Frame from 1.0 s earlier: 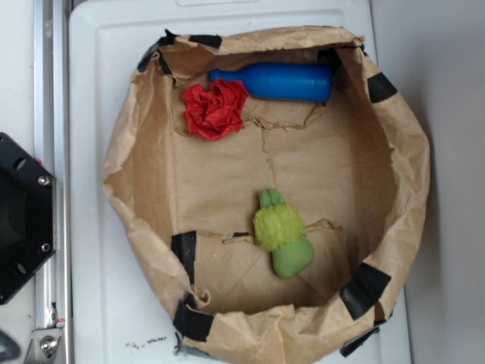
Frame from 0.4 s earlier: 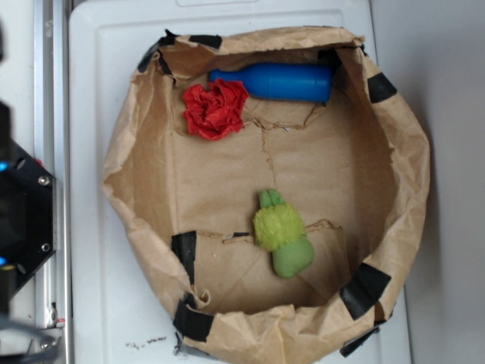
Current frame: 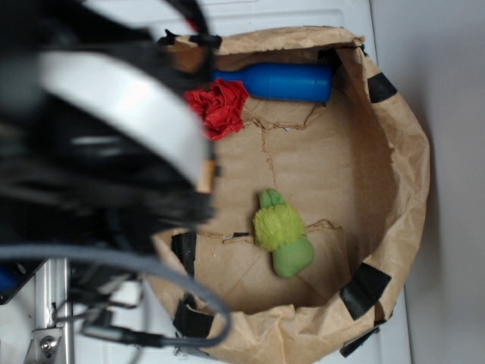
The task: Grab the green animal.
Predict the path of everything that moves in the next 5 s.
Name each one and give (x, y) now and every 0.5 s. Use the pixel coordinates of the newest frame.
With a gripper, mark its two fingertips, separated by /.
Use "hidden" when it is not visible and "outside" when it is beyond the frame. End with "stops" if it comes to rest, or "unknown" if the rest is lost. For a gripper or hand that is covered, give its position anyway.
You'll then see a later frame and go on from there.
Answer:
green plush animal: (283, 234) (283, 234) (283, 234) (283, 234) (283, 234) (283, 234) hidden hidden hidden (250, 192) (238, 139)
robot's right gripper: (155, 162)/(131, 268) (261, 149)/(227, 242) (261, 149)/(227, 241) (288, 143)/(249, 218) (292, 171)/(235, 223) (314, 213)/(254, 256) (307, 242)/(248, 273) (292, 244)/(235, 271) (280, 243)/(242, 265) (280, 182)/(252, 227) (238, 108)/(245, 169)

